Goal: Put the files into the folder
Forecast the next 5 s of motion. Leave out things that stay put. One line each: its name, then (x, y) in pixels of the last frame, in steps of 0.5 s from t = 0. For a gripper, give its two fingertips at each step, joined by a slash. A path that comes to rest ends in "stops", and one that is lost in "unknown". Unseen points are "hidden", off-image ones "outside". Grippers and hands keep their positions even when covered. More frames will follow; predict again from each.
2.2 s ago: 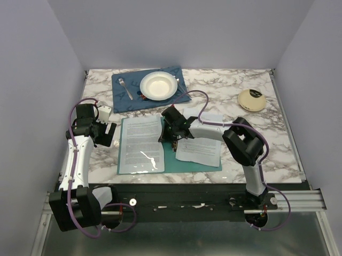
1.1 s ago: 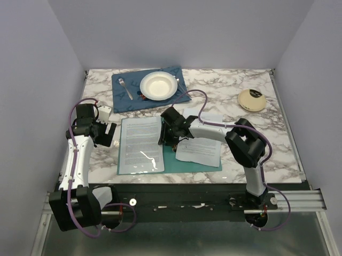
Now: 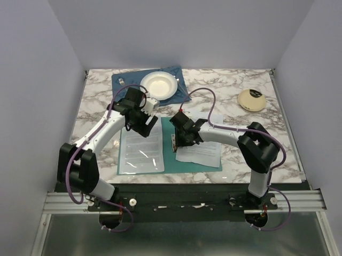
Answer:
open teal folder with metal clip: (170, 145) (177, 150) (177, 150) (177, 150) (177, 150) (176, 149) (174, 148) stops
printed white paper sheets: (200, 138) (208, 142) (208, 142) (208, 142) (208, 141) (208, 143) (207, 147) stops
robot's left gripper: (136, 126)/(149, 135) (160, 126)/(171, 136) (162, 132)/(172, 142) (162, 130)/(172, 141) (161, 128)/(171, 139) (162, 127)/(172, 139) (164, 129)/(174, 140) (163, 123)/(174, 134) (166, 145)/(170, 149) (169, 146)/(175, 151) (171, 149)/(177, 153)
robot's right gripper: (177, 146)/(183, 145) (187, 151)/(192, 150) (195, 154)/(195, 154) (184, 144)/(184, 144) (184, 156)/(184, 156) (183, 156)/(183, 156) (176, 155)/(176, 155) (180, 155)/(180, 155) (180, 155)/(180, 155) (180, 151)/(180, 151) (180, 151)/(180, 151)

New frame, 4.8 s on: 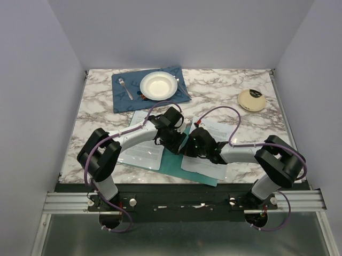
printed white paper sheets: (208, 148) (208, 148) (207, 148) (207, 148) (207, 147) (207, 147) (205, 140) (201, 133) stops
robot's left gripper: (171, 148)/(177, 153) (171, 150)/(176, 154) (171, 151)/(174, 153) (171, 150)/(173, 152) (171, 151)/(173, 152) (173, 152)/(173, 152) (173, 153)/(173, 153) (174, 148)/(174, 148) (169, 136)/(169, 136) (167, 132)/(168, 133) (163, 131)/(169, 133)
robot's right gripper: (181, 151)/(181, 151) (179, 150)/(179, 150) (179, 150)/(179, 150) (179, 151)/(179, 151) (179, 150)/(179, 150) (179, 150)/(179, 150) (178, 149)/(178, 149) (179, 149)/(179, 149) (180, 152)/(180, 152) (184, 145)/(189, 146) (220, 124)/(232, 130)

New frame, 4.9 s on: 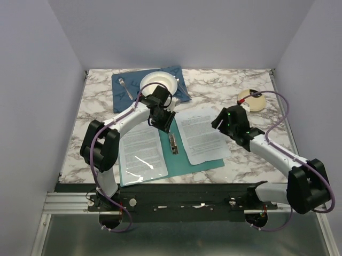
robot's left gripper: (164, 130)/(169, 133) (161, 137)/(166, 140) (160, 138)/(166, 141) (161, 138)/(166, 141) (164, 136)/(169, 139) (167, 134)/(171, 137) (166, 134)/(171, 137) (166, 134)/(170, 137) (163, 135)/(167, 139) stops
robot's right gripper: (213, 123)/(223, 128) (219, 133)/(228, 138) (219, 143)/(219, 144) (214, 146)/(219, 149) (216, 154)/(220, 156) (213, 165)/(213, 165) (215, 163)/(215, 163) (215, 163)/(216, 163) (215, 148)/(228, 150) (215, 120)/(225, 124) (211, 119)/(220, 123)

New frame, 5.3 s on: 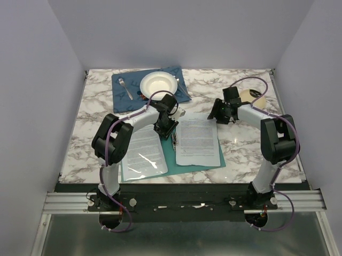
printed white paper sheets: (197, 139) (197, 140) (197, 141) (197, 141) (197, 141) (197, 141) (197, 141) (197, 141) (198, 144) (198, 149) (198, 149)
robot's left gripper: (163, 136)/(167, 139) (163, 136)/(167, 139) (164, 134)/(168, 137) (166, 122)/(172, 126) (136, 121)/(142, 123) (132, 131)/(138, 135) (133, 131)/(138, 135) (133, 131)/(138, 135) (133, 132)/(138, 135) (133, 132)/(137, 135) (137, 125)/(142, 128)
robot's right gripper: (209, 118)/(217, 122) (206, 118)/(212, 120) (205, 118)/(213, 120) (208, 113)/(216, 116) (191, 112)/(196, 114) (187, 100)/(190, 100) (183, 108)/(185, 109) (187, 114)/(188, 114) (189, 118)/(190, 118) (190, 121)/(193, 121) (186, 116)/(190, 117)

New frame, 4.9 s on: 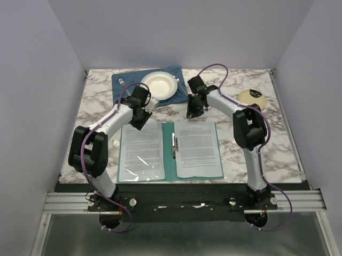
robot's left gripper: (135, 126)/(140, 129) (147, 133)/(152, 137) (146, 136)/(150, 140) (145, 136)/(149, 140) (145, 136)/(149, 140) (145, 136)/(149, 140) (146, 139)/(150, 142) stops
robot's right gripper: (187, 117)/(191, 118) (183, 118)/(186, 119) (182, 120)/(185, 120) (183, 121)/(186, 122) (183, 116)/(189, 118) (175, 117)/(180, 119) (174, 126)/(178, 127) (171, 130)/(176, 131) (168, 133)/(173, 134) (166, 134)/(171, 135) (166, 135)/(170, 136)

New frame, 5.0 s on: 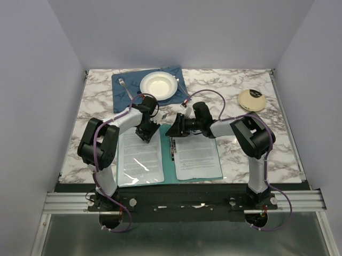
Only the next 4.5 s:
robot's left gripper: (144, 139)/(148, 142) (143, 139)/(148, 142) (143, 139)/(147, 142) (142, 138)/(146, 141) (144, 121)/(154, 126) (151, 112)/(167, 120) (168, 119)/(168, 119) (169, 123)/(184, 131) (170, 132)/(185, 139) (169, 127)/(185, 133)
robot's right gripper: (166, 135)/(170, 136) (165, 135)/(168, 136) (164, 140)/(167, 140) (165, 145)/(167, 145) (168, 134)/(168, 134) (186, 131)/(186, 131) (191, 136)/(191, 136) (188, 140)/(188, 140) (181, 142)/(181, 142) (175, 141)/(175, 141)

